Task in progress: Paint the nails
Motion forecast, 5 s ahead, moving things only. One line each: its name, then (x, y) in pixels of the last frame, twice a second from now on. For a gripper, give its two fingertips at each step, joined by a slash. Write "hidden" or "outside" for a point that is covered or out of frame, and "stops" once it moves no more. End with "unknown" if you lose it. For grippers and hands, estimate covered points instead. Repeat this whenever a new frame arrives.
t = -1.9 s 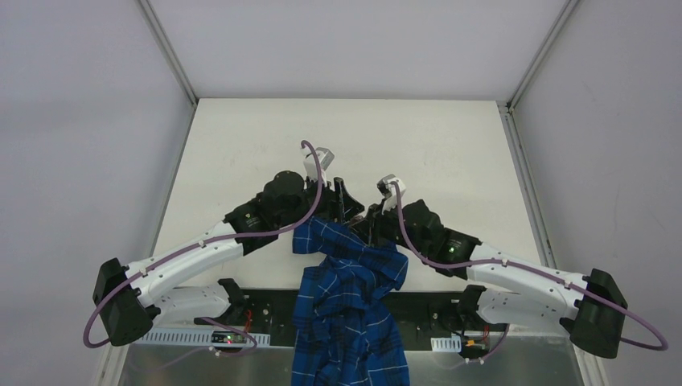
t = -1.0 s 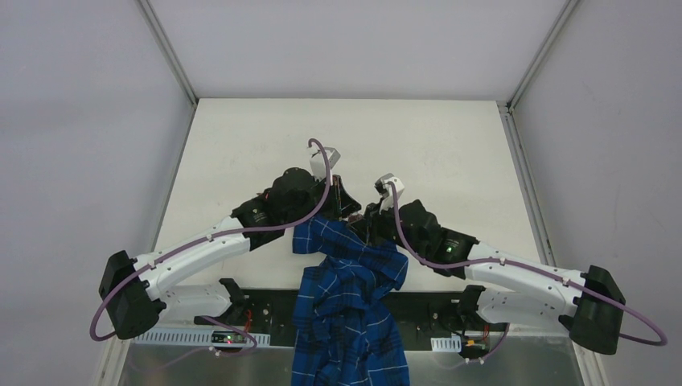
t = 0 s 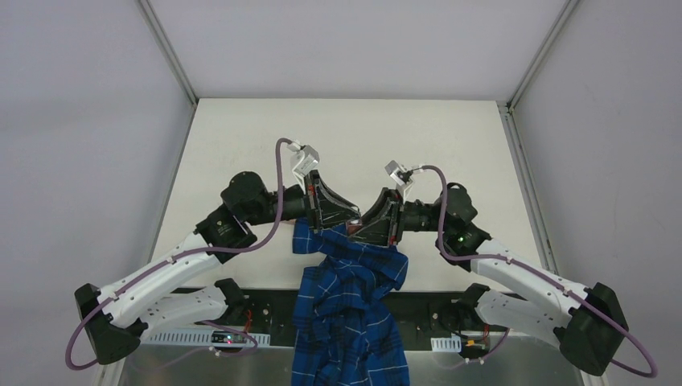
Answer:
robot's left gripper: (360, 214)/(361, 216) (364, 223)/(364, 225) (369, 212)/(372, 238) (355, 197)/(371, 210) (352, 196)/(367, 202) (357, 200)/(366, 204) (362, 203)/(363, 203) (365, 202)/(367, 203) (367, 218)/(367, 220) (367, 218)/(368, 232) (351, 196)/(367, 212)
robot's right gripper: (347, 235)/(346, 230) (352, 244)/(350, 238) (357, 236)/(356, 232) (359, 228)/(361, 225) (354, 225)/(358, 221) (352, 223)/(356, 220) (351, 222)/(355, 219) (352, 222)/(354, 219) (358, 236)/(357, 232) (361, 238)/(359, 233) (359, 226)/(360, 223)

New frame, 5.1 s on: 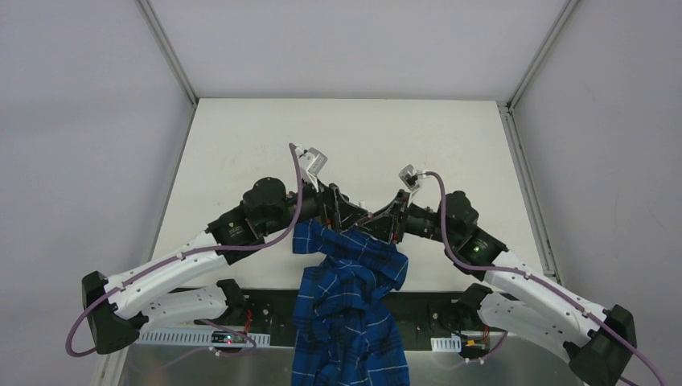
nail polish bottle with white cap: (363, 218) (358, 221) (357, 221) (358, 220) (360, 219) (362, 221) (364, 225) (364, 230) (364, 236) (363, 240) (362, 242)
robot's left gripper: (351, 197)/(367, 210) (354, 197)/(367, 203) (351, 199)/(362, 203) (355, 202)/(364, 205) (363, 208)/(364, 209) (368, 210)/(369, 210) (368, 216)/(371, 225) (359, 210)/(364, 226) (363, 224)/(366, 233) stops
robot's right gripper: (357, 226)/(360, 222) (352, 230)/(355, 226) (351, 227)/(355, 224) (351, 226)/(355, 223) (354, 225)/(358, 221) (357, 226)/(358, 223) (357, 236)/(357, 232) (359, 244)/(358, 240) (360, 252)/(359, 248) stops

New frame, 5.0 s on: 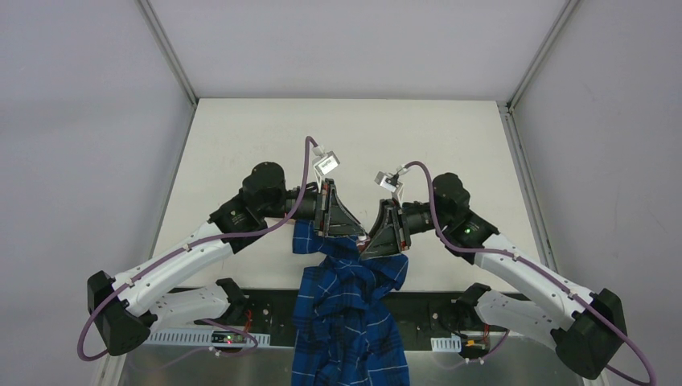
nail polish bottle with white cap: (362, 242) (360, 239) (358, 235) (315, 209) (261, 202) hidden (243, 221) stops
robot's left gripper: (364, 227)/(365, 230) (364, 226)/(365, 228) (360, 221)/(361, 222) (315, 194)/(318, 195) (246, 192)/(249, 191) (227, 208)/(230, 207) (233, 211)/(235, 209) (233, 211)/(236, 210) (231, 213)/(239, 208) (222, 216)/(249, 202) (220, 172)/(250, 159)
robot's right gripper: (360, 255)/(359, 251) (359, 253)/(358, 250) (358, 246)/(360, 235) (370, 221)/(385, 210) (386, 209)/(408, 206) (397, 206)/(420, 205) (398, 207)/(420, 205) (398, 208)/(419, 206) (398, 208)/(419, 206) (398, 208)/(420, 209) (426, 190)/(446, 203)

